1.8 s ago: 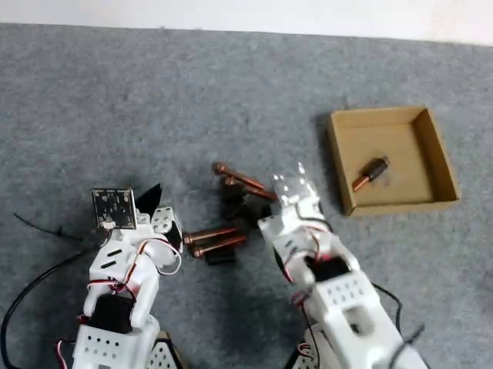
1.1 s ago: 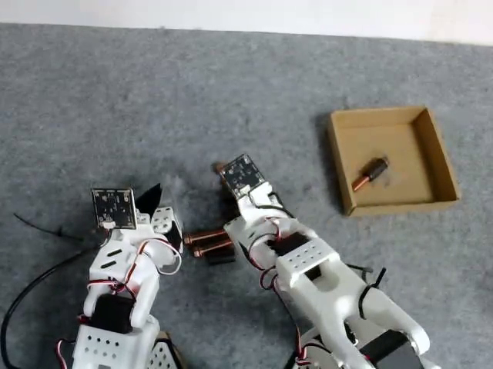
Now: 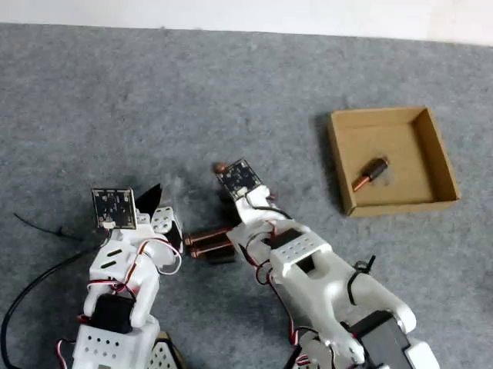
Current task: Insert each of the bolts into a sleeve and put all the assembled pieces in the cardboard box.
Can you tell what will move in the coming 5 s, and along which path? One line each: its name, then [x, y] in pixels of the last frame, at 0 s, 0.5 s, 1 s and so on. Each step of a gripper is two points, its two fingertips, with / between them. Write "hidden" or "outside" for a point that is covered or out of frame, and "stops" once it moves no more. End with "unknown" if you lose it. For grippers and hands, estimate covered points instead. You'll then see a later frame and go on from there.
black cylindrical sleeve: hidden hidden hidden [278, 204] [282, 231] hidden hidden hidden hidden [290, 228] [304, 224]
right gripper: [243, 221]/[257, 212] [249, 210]/[262, 201] [260, 203]/[274, 196] [271, 208]/[286, 202] [279, 242]/[293, 237] [282, 254]/[296, 248] [279, 253]/[294, 246] [277, 253]/[294, 245] [282, 245]/[297, 240] [282, 235]/[297, 230] [295, 230]/[312, 227]

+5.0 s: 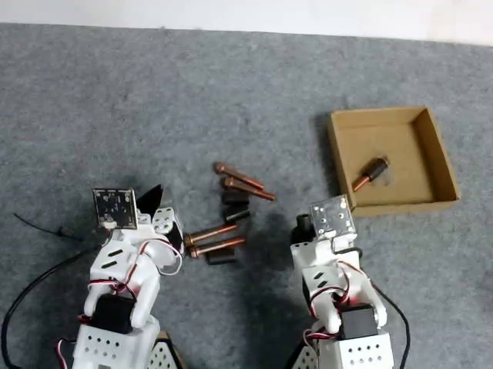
copper bolt: [217, 247] [217, 247] [217, 247] [217, 247] [217, 247] [217, 247] [217, 243] [216, 239] hidden hidden [198, 227]
left gripper: [161, 184]/[169, 188] [173, 193]/[181, 196] [179, 203]/[200, 206] [187, 218]/[223, 219] [196, 224]/[222, 235] [205, 230]/[221, 251] [208, 233]/[218, 253] [210, 234]/[215, 251] [210, 234]/[214, 246] [208, 231]/[211, 240] [191, 223]/[193, 233]

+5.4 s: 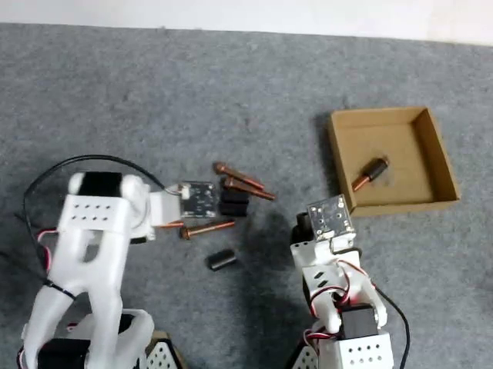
copper bolt: [156, 225] [138, 210] [135, 207] [135, 207] [138, 206] [141, 206] [145, 206] [146, 207] [146, 210] [145, 208] [141, 209]
left gripper: [150, 221]/[151, 231] [131, 206]/[133, 218] [109, 201]/[122, 202] [99, 201]/[117, 199] [99, 203]/[117, 205] [100, 206]/[118, 211] [110, 205]/[127, 211] [129, 215]/[138, 204] [141, 223]/[144, 201] [142, 220]/[144, 199] [139, 217]/[142, 199]

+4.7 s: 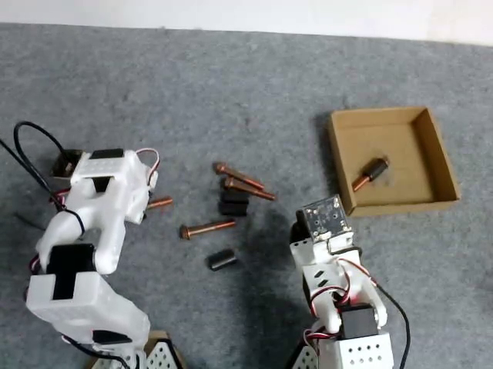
black cylindrical sleeve: [303, 221] [303, 221] [303, 221] [303, 221] [303, 221] [303, 221] [296, 219] [280, 215] [264, 215] [249, 219] [244, 221]
copper bolt: [145, 206] [139, 211] [140, 223] [140, 222] [140, 222] [138, 224] [136, 218] [134, 201] [146, 187] [176, 179] [203, 191]
left gripper: [142, 218]/[143, 198] [136, 217]/[142, 201] [137, 229]/[146, 214] [131, 229]/[138, 212] [124, 227]/[130, 210] [120, 225]/[126, 210] [120, 217]/[126, 206] [121, 201]/[125, 188] [133, 187]/[137, 173] [163, 177]/[168, 164] [190, 187]/[197, 175]
right gripper: [294, 226]/[310, 221] [294, 226]/[310, 221] [294, 226]/[310, 221] [294, 226]/[310, 221] [294, 226]/[310, 221] [294, 226]/[310, 221] [288, 224]/[304, 218] [272, 220]/[287, 211] [256, 218]/[271, 207] [240, 222]/[254, 209] [233, 224]/[248, 210]

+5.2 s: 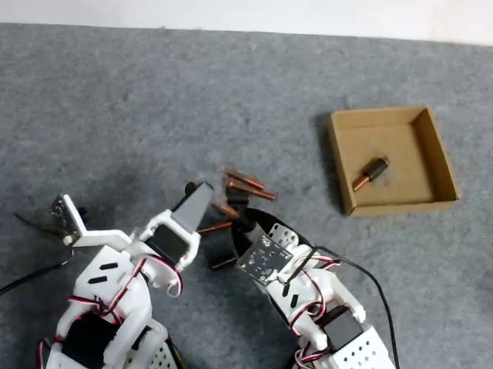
black cylindrical sleeve: [244, 221] [245, 221] [244, 221] [244, 221] [243, 222] [243, 222] [243, 222] [243, 222] [251, 218] [272, 200] [317, 173]
copper bolt: [212, 201] [217, 210] [210, 198] [208, 198] [223, 208] [232, 213] [233, 214] [239, 219] [254, 219] [274, 202] [317, 175]
left gripper: [200, 195]/[207, 184] [207, 201]/[216, 191] [198, 188]/[206, 176] [196, 189]/[203, 177] [211, 197]/[219, 185] [220, 203]/[228, 192] [222, 204]/[230, 194] [226, 210]/[236, 199] [183, 184]/[209, 161] [161, 183]/[173, 164] [157, 185]/[165, 176]
right gripper: [233, 224]/[248, 210] [233, 224]/[248, 210] [233, 224]/[248, 210] [233, 224]/[248, 210] [233, 226]/[248, 210] [233, 226]/[247, 211] [233, 226]/[247, 211] [233, 226]/[248, 211] [240, 222]/[254, 207] [262, 202]/[278, 190] [307, 174]/[325, 167]

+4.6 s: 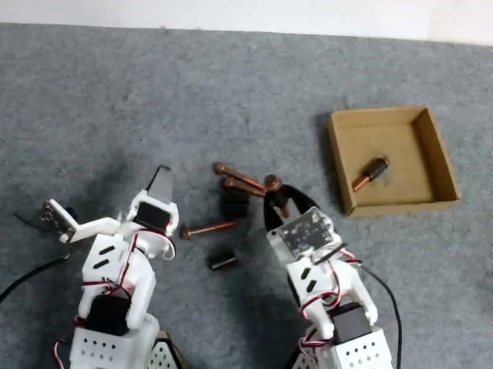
black cylindrical sleeve: [277, 196] [327, 168] [377, 139] hidden [411, 165] hidden hidden hidden [396, 161] stops
copper bolt: [278, 198] [327, 170] [376, 142] [406, 155] [409, 171] hidden hidden hidden [394, 169] stops
left gripper: [157, 184]/[166, 167] [157, 185]/[165, 178] [158, 186]/[164, 189] stops
right gripper: [267, 197]/[284, 186] [317, 169]/[335, 163] [366, 141]/[386, 139] [402, 146]/[418, 152] [402, 150]/[426, 157] [374, 145]/[404, 147] [345, 163]/[375, 163] [316, 189]/[346, 186] [299, 201]/[329, 198] [300, 194]/[332, 194] [300, 193]/[332, 194]

